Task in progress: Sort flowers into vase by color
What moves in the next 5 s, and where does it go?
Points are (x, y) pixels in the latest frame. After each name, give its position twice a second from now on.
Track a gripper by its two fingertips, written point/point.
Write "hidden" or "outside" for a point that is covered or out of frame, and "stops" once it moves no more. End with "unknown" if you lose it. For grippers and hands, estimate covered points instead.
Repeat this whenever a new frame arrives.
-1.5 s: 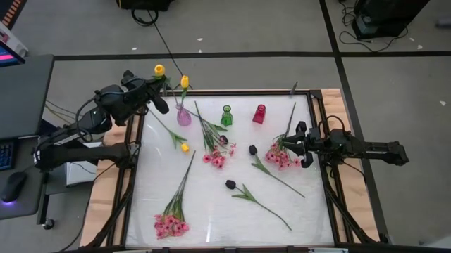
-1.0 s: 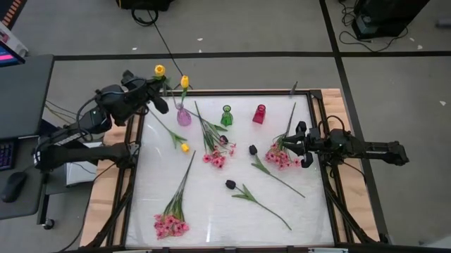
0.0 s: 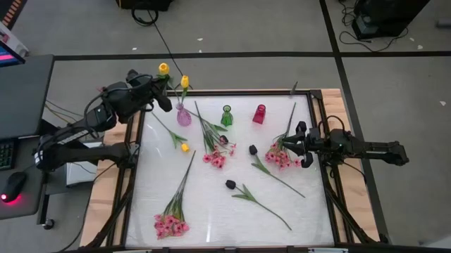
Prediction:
yellow tulip: (168, 82) (171, 85) (173, 87) (173, 89) (174, 91) (177, 96) (183, 98) stops
robot's left gripper: (169, 76)/(170, 76) (172, 77)/(172, 78) (172, 81)/(173, 82) (170, 82)/(172, 83) (170, 83)/(171, 84) (170, 85)/(175, 89) (167, 90)/(174, 97) (162, 100)/(169, 108) (168, 130)/(167, 141) (174, 140)/(168, 149) (179, 139)/(173, 146)

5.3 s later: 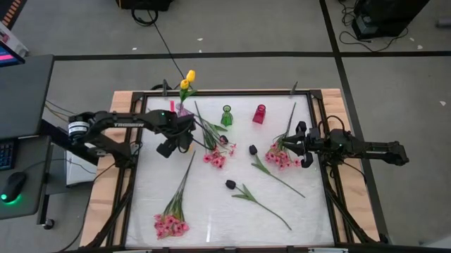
yellow tulip: (172, 134) (172, 134) (172, 134) (171, 135) (171, 135) (173, 135) (178, 133) (188, 128) (192, 119) (182, 100) (170, 78)
robot's left gripper: (183, 137)/(178, 145) (184, 141)/(178, 149) (182, 143)/(177, 150) (181, 144)/(176, 151) (180, 145)/(178, 147) (181, 143)/(181, 144) (191, 137)/(191, 138) (202, 128)/(202, 129) (208, 113)/(208, 114) (191, 95)/(192, 96) (173, 64)/(173, 65)

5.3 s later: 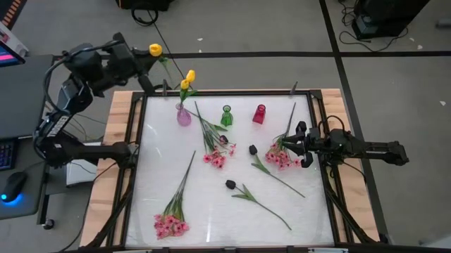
yellow tulip: (162, 62) (168, 71) (169, 77) (170, 82) (171, 83) (174, 89) (176, 95) (177, 98) stops
robot's left gripper: (162, 50)/(163, 51) (169, 60)/(169, 60) (169, 67)/(170, 67) (170, 69)/(171, 69) (171, 70)/(171, 71) (175, 79)/(176, 80) (177, 86)/(178, 86) (178, 89)/(178, 90) (177, 88)/(179, 91) (174, 89)/(178, 93) (171, 84)/(179, 93)

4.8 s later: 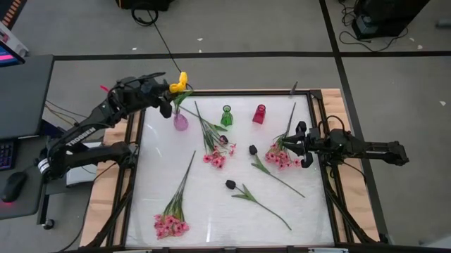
robot's left gripper: (172, 86)/(179, 93) (167, 86)/(177, 97) (159, 97)/(169, 107) (164, 121)/(170, 128) (168, 139)/(177, 143) (172, 156)/(184, 161) (178, 167)/(192, 173) (174, 186)/(189, 191) (168, 194)/(182, 202) (164, 192)/(170, 197) (166, 197)/(166, 197)

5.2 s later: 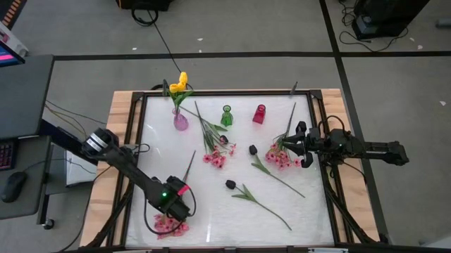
pink flower bunch: (175, 208) (188, 209) (207, 203) (214, 199) stops
robot's left gripper: (168, 199)/(169, 199) (182, 208)/(182, 208) (211, 199)/(211, 199) (221, 198)/(221, 198) (204, 193)/(204, 193) (205, 188)/(204, 190) (210, 184)/(203, 191) (210, 182)/(202, 192) (209, 183)/(202, 192) (206, 185)/(202, 189) (204, 186)/(204, 187)

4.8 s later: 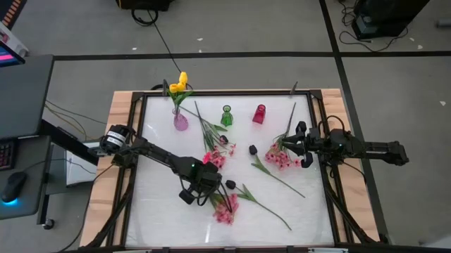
pink flower bunch: (212, 199) (212, 196) (215, 191) (225, 170) (241, 139) (253, 108) (244, 77) (236, 47) (235, 51) (236, 55) (234, 58)
robot's left gripper: (204, 186)/(204, 187) (203, 186)/(202, 186) (204, 184)/(203, 185) (212, 180)/(212, 180) (235, 149)/(235, 149) (243, 109)/(243, 110) (237, 62)/(237, 63) (235, 62)/(235, 62) (234, 67)/(234, 67) (234, 70)/(234, 70) (233, 74)/(234, 74)

